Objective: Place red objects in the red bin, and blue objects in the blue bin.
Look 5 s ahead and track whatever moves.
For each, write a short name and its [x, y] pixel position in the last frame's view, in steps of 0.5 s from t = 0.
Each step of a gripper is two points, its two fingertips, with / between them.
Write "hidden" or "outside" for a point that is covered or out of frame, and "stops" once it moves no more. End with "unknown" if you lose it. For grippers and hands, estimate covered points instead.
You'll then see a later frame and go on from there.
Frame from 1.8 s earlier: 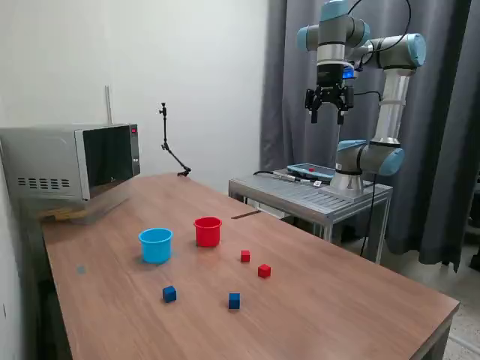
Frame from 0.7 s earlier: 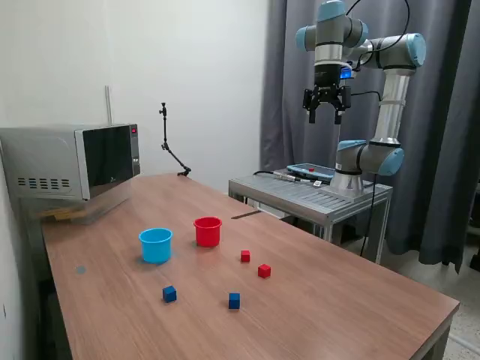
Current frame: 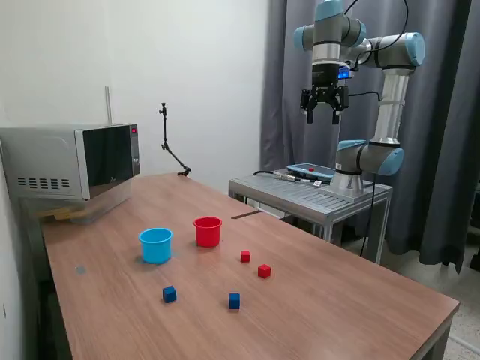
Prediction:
gripper: [311, 123]/[335, 124] [284, 120]/[309, 120] [253, 122]/[277, 123] [219, 153]/[240, 156] [183, 172]/[200, 177] [168, 205]/[182, 212] [160, 233]/[172, 243] [161, 257]/[171, 269] [163, 268]/[176, 281] [164, 271]/[180, 284] [162, 278]/[178, 292]

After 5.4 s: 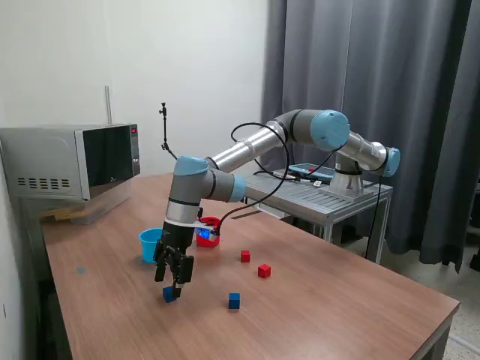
blue cube: [169, 294] [169, 294] [168, 293] [167, 293] [166, 280] [170, 246] [185, 217] [191, 201] [177, 189] [165, 193] [161, 200]
gripper: [160, 281]/[175, 296] [160, 284]/[175, 299] [160, 285]/[175, 300] [165, 297]/[165, 297] [162, 287]/[162, 287] [163, 247]/[163, 247] [187, 221]/[187, 221] [192, 204]/[192, 204] [174, 191]/[174, 191] [163, 197]/[163, 197] [159, 204]/[159, 204]

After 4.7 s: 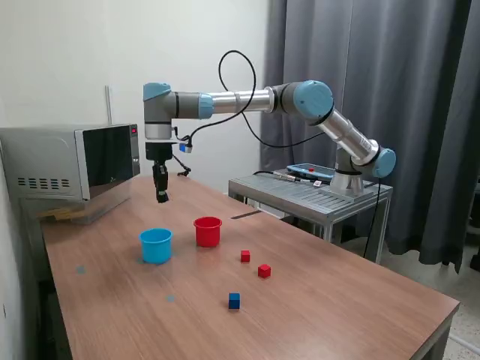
blue cube: [163, 196] [161, 202] [160, 206] [159, 209] hidden hidden hidden hidden hidden hidden hidden
gripper: [161, 201]/[161, 201] [158, 207]/[158, 207] [155, 212]/[155, 212] [156, 214]/[156, 214] [157, 215]/[157, 215] [154, 207]/[159, 215] [156, 209]/[162, 217] [169, 212]/[180, 221] [194, 220]/[215, 229] [214, 221]/[243, 230] [243, 207]/[275, 215]

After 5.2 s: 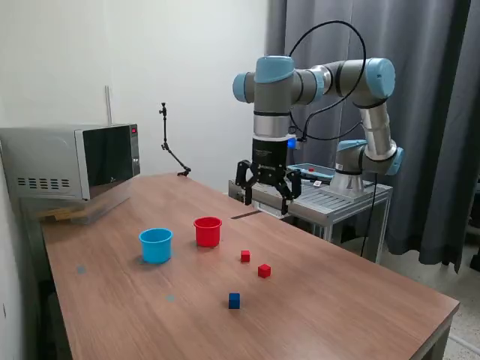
gripper: [251, 205]/[284, 213] [251, 214]/[285, 223] [239, 237]/[272, 249] [229, 258]/[261, 271] [230, 274]/[262, 287] [228, 279]/[263, 286] [225, 281]/[260, 285] [224, 282]/[260, 284] [222, 284]/[259, 285] [223, 292]/[259, 292] [221, 296]/[257, 297]

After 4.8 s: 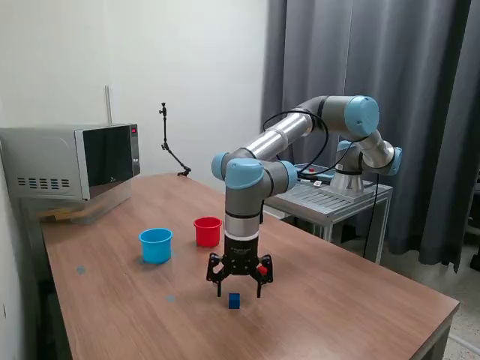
blue cube: [234, 301] [234, 301] [236, 301] [237, 301] [234, 284] [225, 251] [214, 225] [201, 207] [187, 189] [172, 184] [161, 193]
gripper: [221, 294]/[257, 296] [220, 297]/[256, 298] [238, 302]/[238, 302] [238, 302]/[238, 302] [235, 286]/[235, 286] [226, 248]/[226, 248] [219, 227]/[219, 227] [207, 206]/[207, 206] [188, 191]/[188, 191] [171, 186]/[171, 186] [160, 195]/[160, 195]

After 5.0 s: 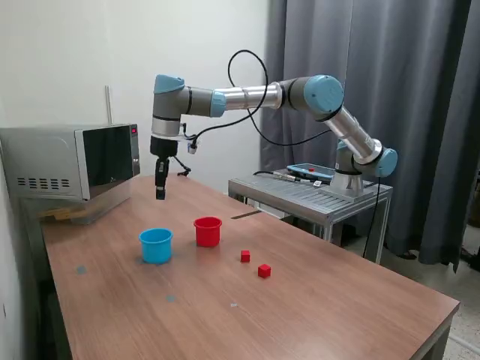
blue cube: [161, 193] [161, 205] [161, 212] hidden hidden hidden hidden hidden hidden hidden hidden
gripper: [160, 195]/[160, 195] [159, 207]/[159, 207] [160, 216]/[160, 216] [160, 220]/[160, 220] [161, 210]/[158, 223] [162, 209]/[163, 223] [177, 203]/[184, 216] [209, 200]/[219, 214] [247, 200]/[263, 214] [271, 190]/[289, 203] [276, 193]/[294, 206]

